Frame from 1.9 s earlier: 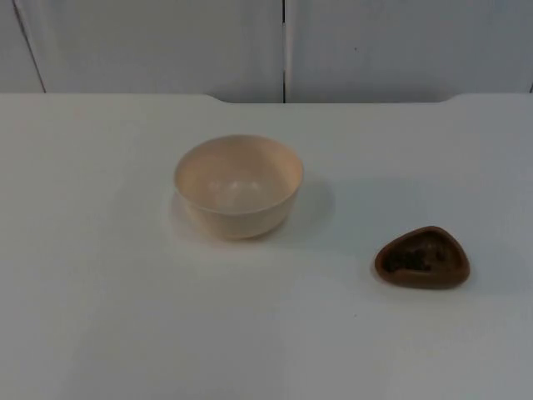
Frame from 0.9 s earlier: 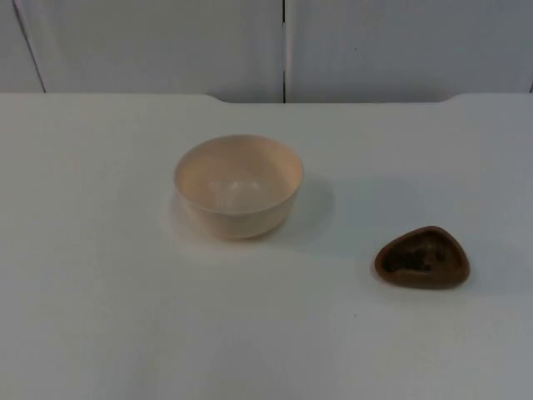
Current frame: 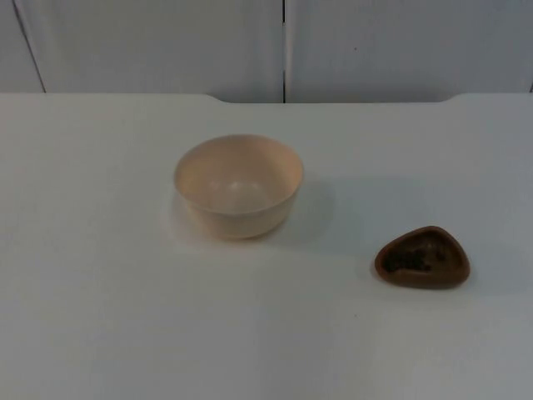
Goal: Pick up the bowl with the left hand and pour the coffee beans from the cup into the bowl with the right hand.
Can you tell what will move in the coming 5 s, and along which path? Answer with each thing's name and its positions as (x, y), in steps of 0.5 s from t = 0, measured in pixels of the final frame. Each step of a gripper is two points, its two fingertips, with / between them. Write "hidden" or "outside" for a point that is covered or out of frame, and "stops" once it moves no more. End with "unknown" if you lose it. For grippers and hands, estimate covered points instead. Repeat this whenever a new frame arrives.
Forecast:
robot's left gripper: outside outside outside outside/(83, 112) (41, 106)/(124, 98) (77, 137)/(151, 130) (111, 139)/(179, 126) (126, 147)/(190, 134) (133, 183)/(196, 170) (138, 185)/(199, 170) (149, 181)/(188, 171)

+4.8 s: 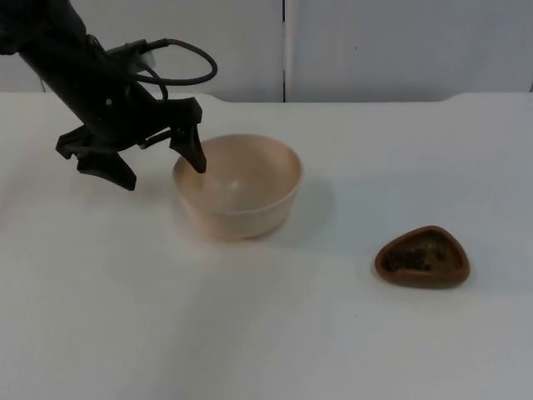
pale pink bowl: (238, 187) (232, 182) (227, 182) (206, 193) (185, 204) (163, 216) (221, 265) (239, 273) (242, 272) stops
robot's left gripper: (143, 182)/(194, 169) (158, 179)/(180, 173) (173, 176)/(174, 176) (160, 125)/(161, 125) (131, 90)/(132, 90) (90, 198)/(91, 197) (136, 247)/(137, 247) (167, 244)/(169, 244) stops

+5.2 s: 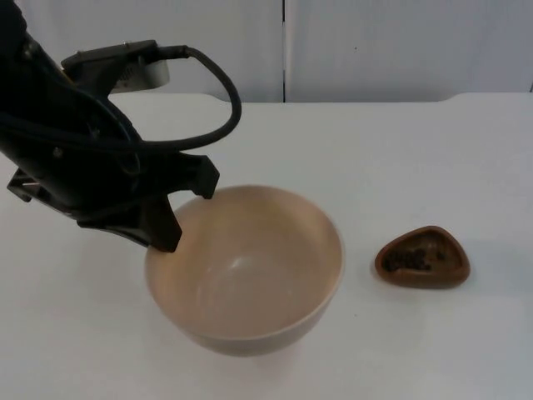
pale pink bowl: (245, 270) (245, 268) (245, 268) (246, 268) (246, 267) (246, 267) (246, 266) (246, 264) (247, 262) stops
robot's right gripper: outside outside outside outside (475, 91)/outside (446, 153)/(512, 135) (434, 193)/(491, 175) (428, 223)/(484, 204) (418, 246)/(476, 232) (425, 240)/(483, 228) (434, 253)/(496, 247)

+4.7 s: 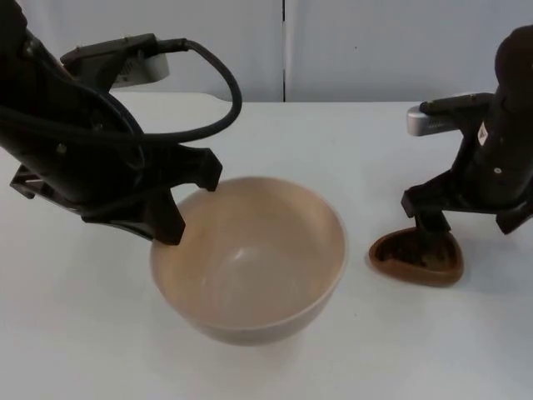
brown wooden cup: (418, 257) (418, 257) (418, 257) (418, 257) (418, 257) (418, 257) (418, 257) (417, 255) (413, 249) (429, 194) (463, 121)
coffee beans: (402, 255) (402, 255) (402, 255) (402, 255) (402, 255) (402, 255) (402, 255) (401, 254) (398, 248) (412, 195) (442, 124)
robot's right gripper: (431, 243)/(491, 232) (435, 261)/(498, 258) (432, 252)/(482, 253) (432, 250)/(478, 252) (433, 256)/(478, 258) (430, 250)/(472, 252) (432, 259)/(467, 260) (437, 256)/(455, 258) (440, 250)/(450, 251) (452, 201)/(462, 200) (495, 123)/(506, 122)

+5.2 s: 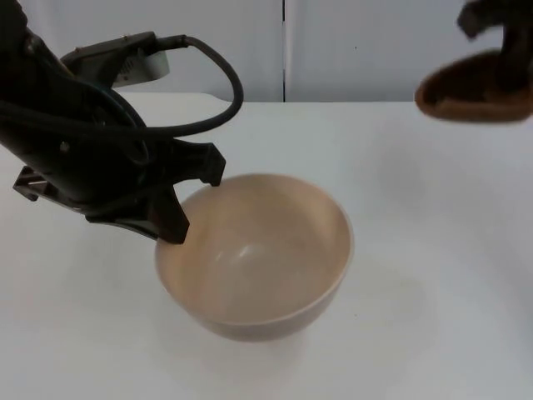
brown wooden cup: (481, 87) (491, 0) (419, 30) (347, 93) (329, 104) (319, 69) (299, 46) (290, 36) (286, 30) (274, 17) (262, 5)
coffee beans: (459, 92) hidden hidden (323, 109) (309, 126) (300, 98) (281, 82) (272, 77) (269, 73) (262, 167) (255, 261)
robot's right gripper: (506, 86)/(517, 84) outside outside (342, 98)/(350, 91) (335, 79)/(342, 69) (315, 24)/(321, 10) outside outside outside outside outside

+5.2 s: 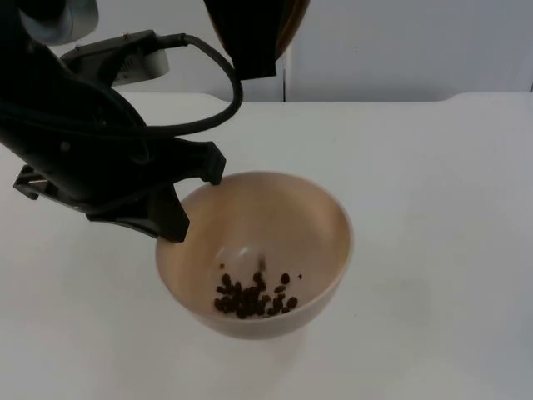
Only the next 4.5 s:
pale pink bowl: (254, 254) (254, 254) (254, 253) (254, 253) (254, 252) (253, 250) (253, 248) (248, 251) (243, 277) (242, 286)
brown wooden cup: (257, 0) (260, 0) (263, 0) (293, 41) (338, 108) (355, 107) (371, 106) (380, 106) (418, 129) (414, 200)
coffee beans: (252, 298) (253, 298) (254, 298) (254, 297) (254, 297) (253, 294) (253, 292) (246, 293) (238, 319) (237, 326)
robot's left gripper: (179, 232)/(181, 232) (179, 232)/(181, 232) (179, 232)/(181, 232) (179, 232)/(181, 232) (179, 232)/(181, 232) (180, 230)/(181, 230) (180, 228)/(181, 228) (172, 220)/(174, 221) (177, 261)/(178, 261) (178, 267)/(180, 267)
robot's right gripper: outside outside outside outside (336, 67)/(342, 53) (372, 84)/(380, 75) (396, 85)/(405, 80) (380, 75)/(388, 70) (448, 118)/(456, 116) (434, 197)/(442, 196)

